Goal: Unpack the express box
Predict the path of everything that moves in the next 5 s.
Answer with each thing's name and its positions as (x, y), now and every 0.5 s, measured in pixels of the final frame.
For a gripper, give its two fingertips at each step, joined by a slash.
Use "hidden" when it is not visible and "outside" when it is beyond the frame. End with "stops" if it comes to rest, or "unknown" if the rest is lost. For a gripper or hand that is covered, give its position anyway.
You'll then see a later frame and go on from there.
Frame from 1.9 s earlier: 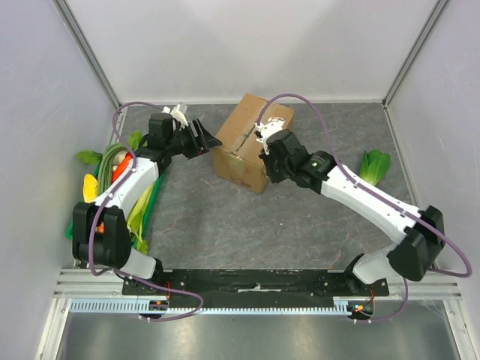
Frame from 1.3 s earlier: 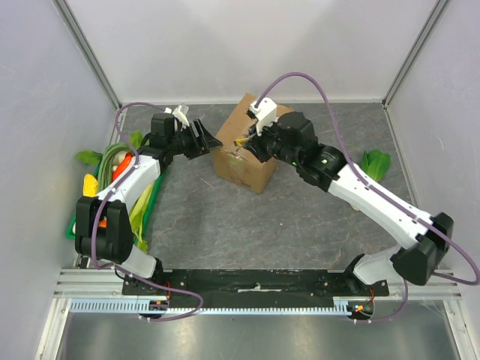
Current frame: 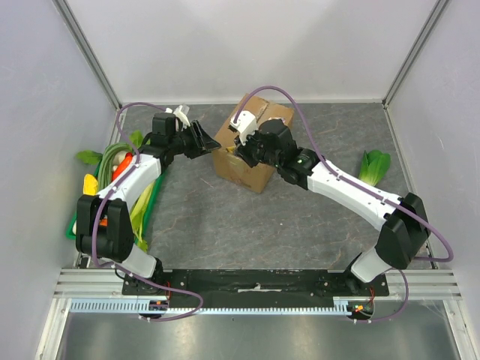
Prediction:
yellow utility knife: (239, 151) (242, 152) (247, 156) (254, 158) (263, 153) (285, 113) (303, 94) (295, 101) hidden hidden hidden
robot's left gripper: (211, 149)/(219, 146) (213, 150)/(220, 146) (214, 150)/(220, 147) (214, 150)/(220, 147) (215, 149)/(220, 146) (204, 138)/(216, 133) (206, 162)/(214, 158) (213, 163)/(220, 159) (209, 145)/(216, 141) (199, 129)/(207, 123) (180, 139)/(189, 134)
robot's right gripper: (237, 151)/(237, 150) (240, 153)/(241, 152) (247, 157)/(247, 157) (253, 158)/(254, 158) (261, 160)/(261, 159) (285, 108)/(286, 108) (308, 95)/(308, 95) (294, 101)/(294, 101) (299, 126)/(299, 126) (292, 154)/(292, 153) (304, 110)/(305, 110)

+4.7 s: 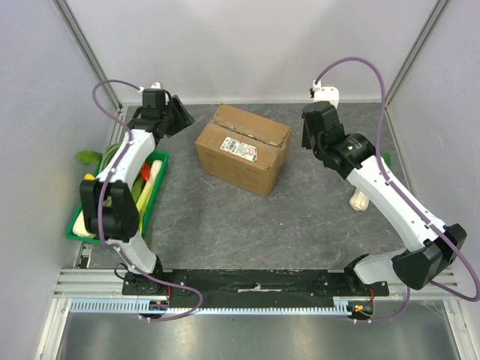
yellow utility knife: hidden hidden (289, 136) (284, 141) (262, 135) (234, 152) (223, 163) (221, 162) (218, 157) (220, 162) (230, 166)
robot's left gripper: (183, 128)/(194, 120) (194, 170)/(202, 165) (207, 149)/(213, 145) (203, 131)/(210, 126) (189, 138)/(200, 132) (195, 158)/(206, 152) stops
robot's right gripper: (310, 133)/(311, 133) (288, 118)/(288, 118) (288, 135)/(288, 135) (270, 158)/(270, 158) (266, 133)/(267, 132) (230, 157)/(230, 157) (221, 163)/(222, 162) (220, 160)/(220, 160) (216, 155)/(217, 154) (218, 162)/(219, 161) (229, 166)/(229, 166)

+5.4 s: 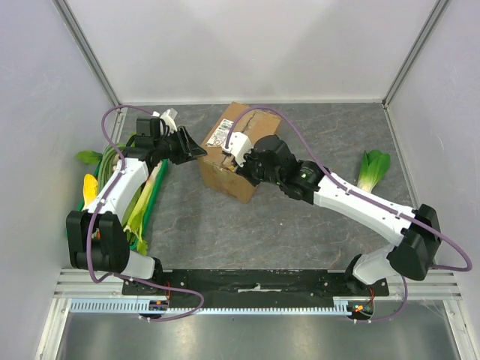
cardboard box: (239, 151) (239, 151) (239, 151) (240, 152) (242, 155) (245, 157) stops
yellow utility knife: (239, 169) (285, 143) (315, 136) (317, 152) (316, 159) (315, 165) hidden hidden hidden hidden (314, 169)
robot's left gripper: (199, 156)/(205, 153) (194, 152)/(207, 146) (182, 146)/(196, 138) (194, 153)/(206, 146) (202, 159)/(212, 152) (205, 162)/(213, 157) (214, 159)/(224, 154) (213, 164)/(224, 159) stops
robot's right gripper: (238, 168)/(238, 168) (275, 138)/(275, 138) (316, 142)/(317, 142) (309, 155)/(315, 159) (327, 145)/(346, 157) (285, 130)/(310, 131) (257, 133)/(280, 130) (253, 143)/(275, 139) (251, 146)/(273, 140) (255, 141)/(273, 136) (291, 135)/(311, 133)

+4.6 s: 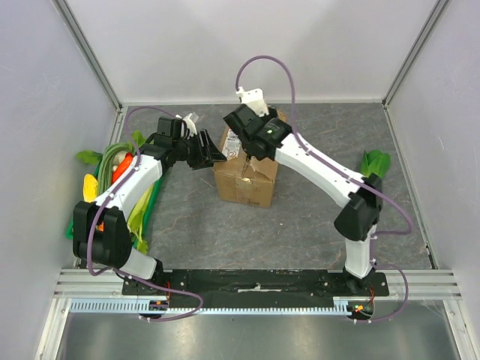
cardboard box: (248, 159) (247, 159) (248, 158) (245, 157) (243, 157) (235, 153) (229, 150) (229, 150) (231, 151) (235, 152) (238, 154)
robot's left gripper: (214, 163)/(224, 159) (213, 163)/(223, 158) (207, 155)/(220, 150) (223, 140)/(241, 144) (224, 137)/(243, 148) (210, 131)/(229, 137) (174, 122)/(195, 121) (172, 131)/(189, 131) (189, 132)/(202, 131) (202, 134)/(217, 133) (212, 137)/(213, 137)
robot's right gripper: (260, 135)/(279, 131) (291, 141)/(311, 139) (295, 157)/(313, 157) (282, 156)/(302, 155) (280, 154)/(300, 154) (279, 154)/(299, 154) (278, 154)/(298, 155) (276, 154)/(297, 154) (275, 147)/(296, 148) (271, 146)/(292, 146) (267, 144)/(287, 145)

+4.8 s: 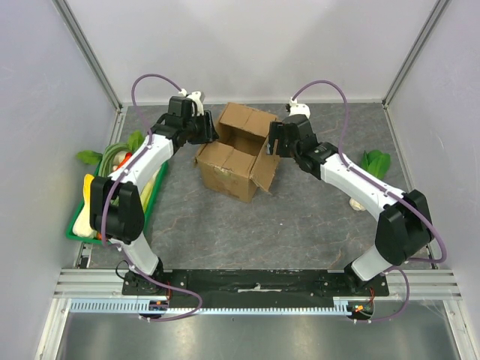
cardboard box: (237, 152) (241, 159) (246, 171) (246, 170) (252, 168) (257, 165) (258, 164) (258, 165) (251, 158) stops
blue tube: hidden hidden hidden hidden hidden hidden hidden hidden (227, 162) (238, 163) (240, 164)
robot's left gripper: (209, 138)/(219, 137) (216, 142)/(216, 142) (212, 141)/(224, 146) (204, 149)/(216, 152) (205, 161)/(217, 163) (205, 162)/(217, 164) (205, 162)/(217, 164) (205, 162)/(217, 164) (202, 158)/(217, 161) (188, 134)/(210, 134) (216, 141)/(240, 147)
robot's right gripper: (267, 145)/(287, 146) (269, 135)/(292, 131) (250, 149)/(270, 132) (251, 159)/(268, 140) (261, 145)/(280, 129) (278, 115)/(301, 103) (277, 120)/(299, 108) (262, 128)/(282, 112) (272, 136)/(278, 131) (292, 146)/(293, 146) (289, 164)/(293, 165)

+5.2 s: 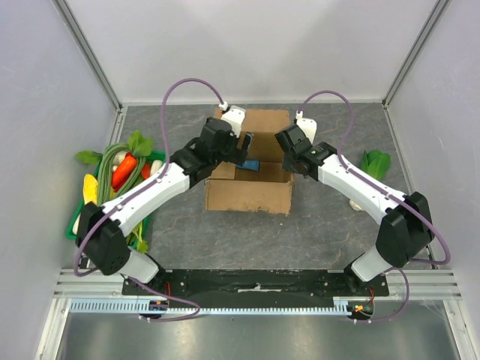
cardboard box: (250, 160) (249, 160) (248, 160) (247, 160) (247, 160) (247, 160) (248, 161) (249, 163) (251, 165) (251, 171) (249, 178)
blue tube: (239, 164) (239, 164) (239, 164) (239, 164) (239, 164) (239, 164) (239, 164) (241, 163) (246, 157) (250, 154) hidden
robot's left gripper: (221, 140)/(244, 149) (213, 134)/(236, 143) (176, 119)/(203, 122) (171, 133)/(194, 136) (186, 136)/(202, 136) (194, 146)/(211, 145) (199, 158)/(214, 157) (207, 159)/(207, 159) (209, 153)/(209, 153) (214, 151)/(214, 151) (213, 153)/(213, 153)
robot's right gripper: (288, 164)/(294, 165) (288, 165)/(294, 166) (288, 165)/(293, 166) (288, 165)/(293, 166) (288, 165)/(293, 166) (287, 165)/(293, 166) (284, 161)/(294, 162) (283, 145)/(304, 145) (252, 155)/(267, 144) (241, 170)/(251, 158) (249, 176)/(259, 164)

